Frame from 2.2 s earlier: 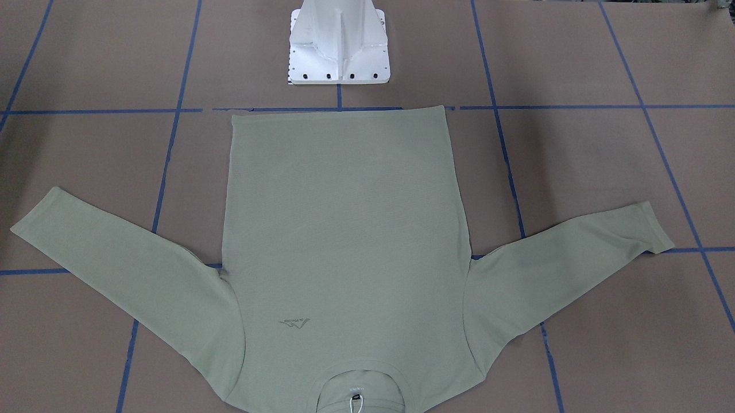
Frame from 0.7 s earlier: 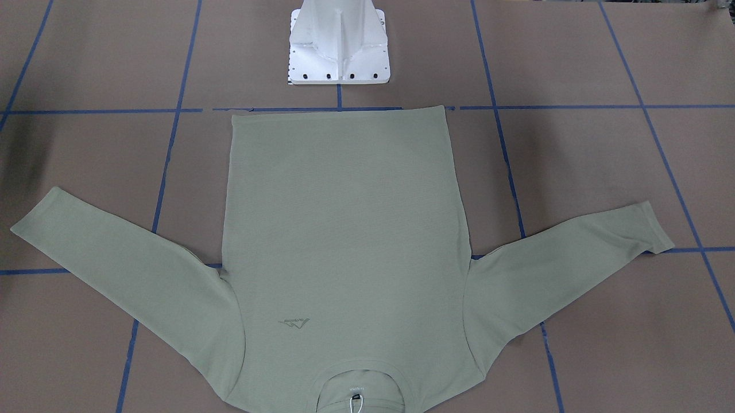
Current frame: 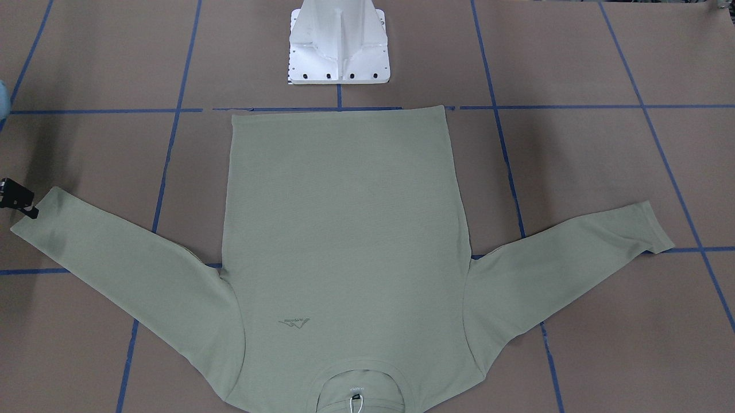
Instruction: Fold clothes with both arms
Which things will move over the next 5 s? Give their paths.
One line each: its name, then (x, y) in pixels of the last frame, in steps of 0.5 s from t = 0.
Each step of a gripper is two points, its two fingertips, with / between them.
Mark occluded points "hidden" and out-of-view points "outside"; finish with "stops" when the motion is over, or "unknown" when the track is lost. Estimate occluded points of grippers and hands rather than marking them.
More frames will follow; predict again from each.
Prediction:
green long-sleeved shirt: (345, 271) (345, 271) (345, 271) (345, 271) (345, 271) (345, 271) (349, 271) (361, 271) (372, 271) stops
robot's right gripper: (33, 216)/outside (42, 215)/(1, 221) (49, 214)/(8, 221) (52, 213)/(12, 219) (49, 215)/(19, 219) (39, 218)/(37, 219) (52, 227)/(51, 227) (134, 259)/(132, 260) (305, 259)/(303, 260) (405, 238)/(404, 239) (446, 225)/(443, 227)

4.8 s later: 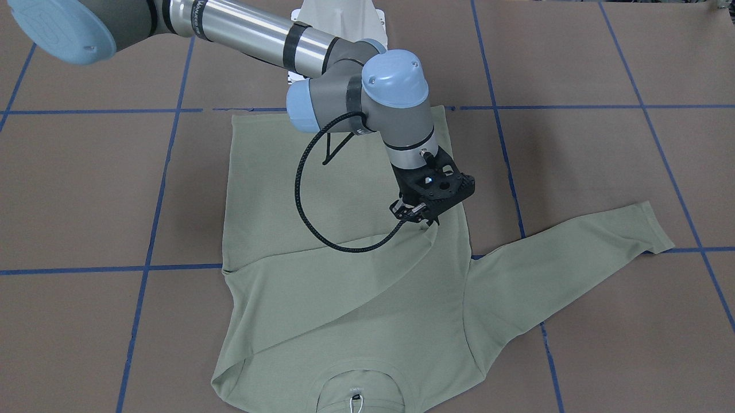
robot's left gripper: outside outside outside (733, 211)/(690, 208) (686, 209)/(653, 216) (679, 220)/(647, 228) (675, 224)/(643, 232) (671, 224)/(642, 232) (663, 228)/(647, 232) (652, 230)/(651, 230) (630, 231)/(629, 231)
robot's right gripper: (432, 226)/(430, 227) (469, 217)/(452, 227) (483, 204)/(439, 224) (402, 212)/(354, 222) (288, 216)/(237, 226) (258, 214)/(206, 223) (253, 213)/(200, 222) (253, 210)/(200, 219) (253, 208)/(200, 218) (248, 207)/(195, 217) (219, 196)/(167, 204)

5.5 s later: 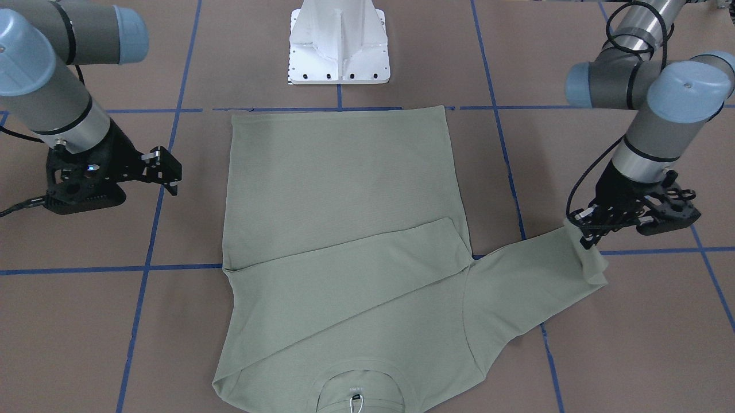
green long-sleeved shirt: (370, 268) (361, 268) (353, 267) (347, 266) stops
robot's left gripper: (563, 249)/(562, 249) (407, 243)/(406, 244) (282, 216)/(281, 216) (268, 218)/(264, 219) (267, 194)/(224, 196) (327, 191)/(283, 192) (424, 156)/(380, 152) (457, 142)/(412, 136) stops
robot's right gripper: (156, 193)/(102, 202) (90, 189)/(35, 197) (67, 187)/(11, 194) (67, 188)/(11, 195) (70, 189)/(15, 196) (120, 176)/(69, 182) (203, 140)/(163, 143) (240, 121)/(204, 122) (257, 121)/(222, 123) stops

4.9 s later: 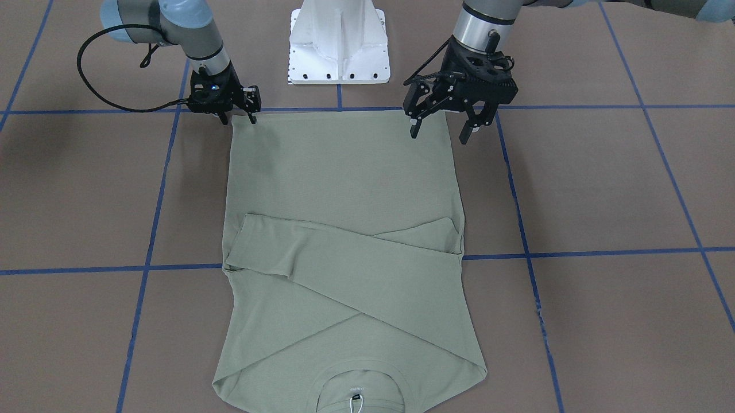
robot's left gripper: (460, 143)/(415, 137) (460, 144)/(415, 138) (474, 147)/(430, 144) (475, 129)/(437, 133) (459, 111)/(426, 116) (450, 104)/(419, 109) (451, 109)/(424, 114) (448, 111)/(426, 115) (444, 113)/(428, 116) (432, 114)/(431, 114) (429, 96)/(428, 96)
robot's right gripper: (254, 122)/(225, 123) (243, 122)/(240, 123) (247, 116)/(246, 116) (254, 109)/(253, 109) (255, 109)/(254, 109) (254, 109)/(253, 109) (254, 110)/(252, 110) (253, 110)/(252, 110) (253, 110)/(251, 110) (252, 110)/(251, 111) (248, 99)/(246, 99)

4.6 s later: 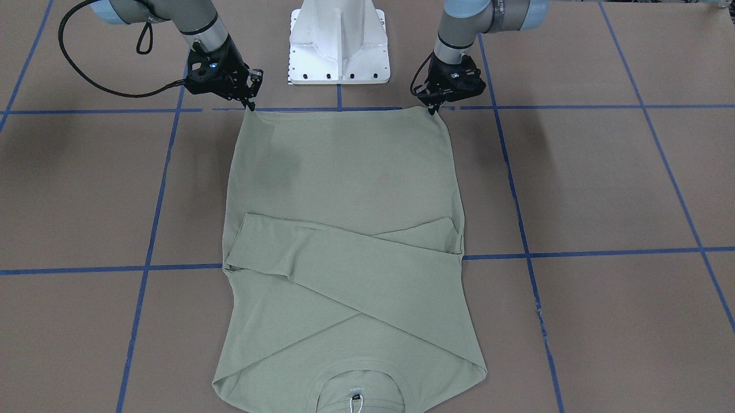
green long-sleeved shirt: (347, 266) (346, 256) (342, 219) (338, 180) (339, 208) (341, 233) (342, 237) stops
robot's left gripper: (431, 112)/(430, 113) (427, 86)/(426, 86) (423, 34)/(422, 34) (425, 24)/(424, 24) (444, 86)/(443, 86) (464, 157)/(463, 157) (475, 219)/(474, 219) (487, 245)/(486, 245) (482, 251)/(481, 251) (481, 254)/(478, 255) (499, 248)/(460, 257)
robot's right gripper: (253, 110)/(251, 110) (243, 89)/(242, 89) (227, 38)/(226, 38) (224, 41)/(222, 42) (220, 98)/(219, 98) (229, 176)/(227, 176) (229, 235)/(228, 235) (217, 264)/(216, 263) (213, 271)/(212, 271) (217, 274)/(213, 273) (236, 271)/(199, 263)

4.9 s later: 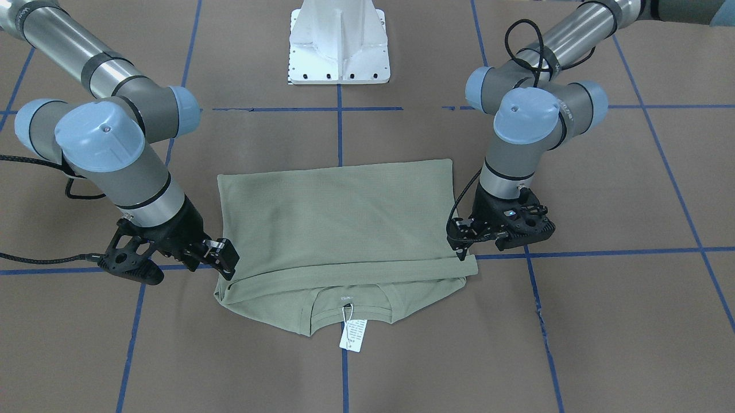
green long-sleeved shirt: (342, 242) (342, 242) (342, 242) (342, 242) (342, 242) (317, 214) (289, 183) (286, 175) (283, 167) (281, 162) (281, 162)
robot's left gripper: (497, 249)/(462, 258) (497, 243)/(456, 251) (493, 239)/(452, 246) (492, 237)/(450, 244) (490, 236)/(447, 243) (489, 234)/(446, 240) (489, 223)/(445, 229) (487, 220)/(443, 225) (466, 190)/(424, 193) (409, 135)/(374, 141) (395, 123)/(364, 133)
robot's right gripper: (230, 275)/(199, 268) (253, 216)/(213, 212) (245, 194)/(209, 191) (245, 190)/(215, 188) (222, 184)/(220, 184) (217, 152)/(216, 152) (219, 83)/(218, 83) (232, 46)/(229, 46) (241, 59)/(214, 62) (229, 92)/(193, 95) (224, 99)/(187, 104)

